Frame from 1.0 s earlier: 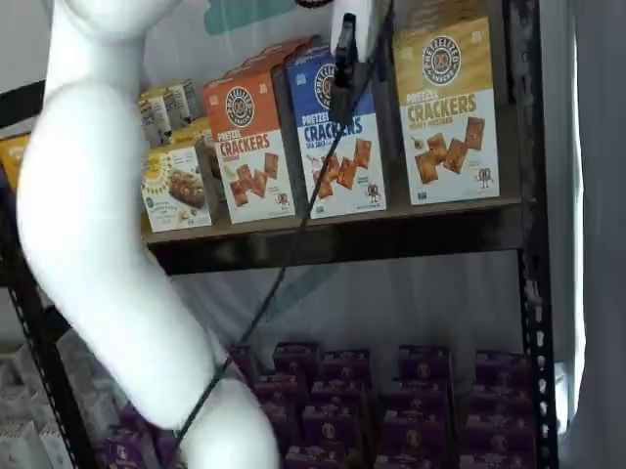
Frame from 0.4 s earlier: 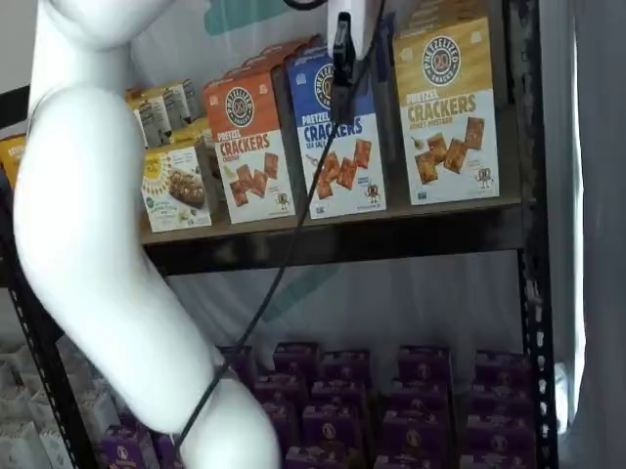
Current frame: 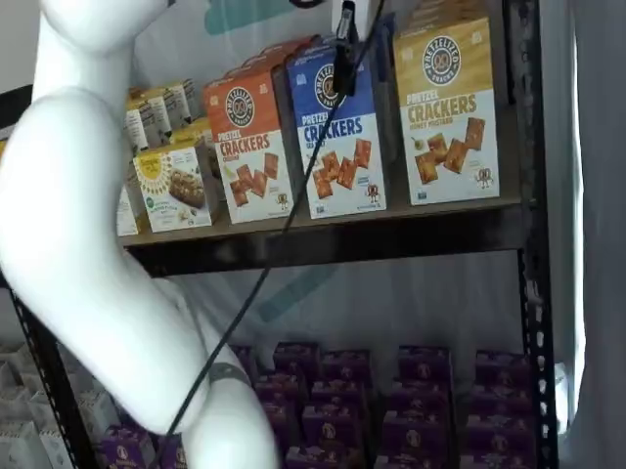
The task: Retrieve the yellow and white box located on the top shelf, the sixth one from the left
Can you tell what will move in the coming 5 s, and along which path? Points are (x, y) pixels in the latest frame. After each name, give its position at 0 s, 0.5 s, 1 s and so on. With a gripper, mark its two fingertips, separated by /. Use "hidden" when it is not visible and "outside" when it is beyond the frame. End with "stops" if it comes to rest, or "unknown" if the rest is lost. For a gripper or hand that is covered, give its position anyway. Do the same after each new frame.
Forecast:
gripper: (345, 88)/(361, 45) (374, 65)/(385, 8) (402, 64)/(408, 11) (412, 62)/(417, 14) (420, 63)/(423, 21) (419, 69)/(422, 30) (424, 74)/(425, 38) (422, 79)/(424, 46) (422, 76)/(424, 47) (423, 73)/(424, 47) (423, 70)/(425, 45)

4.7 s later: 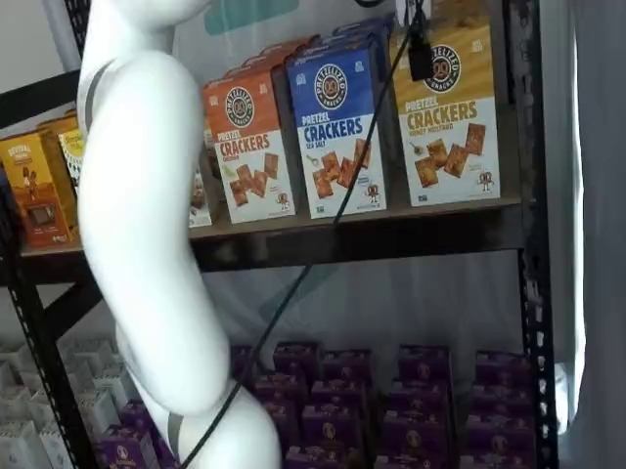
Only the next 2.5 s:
yellow and white pretzel crackers box: (447, 116) (439, 115) (432, 115) (414, 126) (389, 147) (365, 167)
gripper: (423, 72)/(424, 46) (421, 65)/(422, 41) (407, 59)/(409, 39) (390, 65)/(395, 45) (360, 87)/(368, 68) (331, 112)/(342, 93)

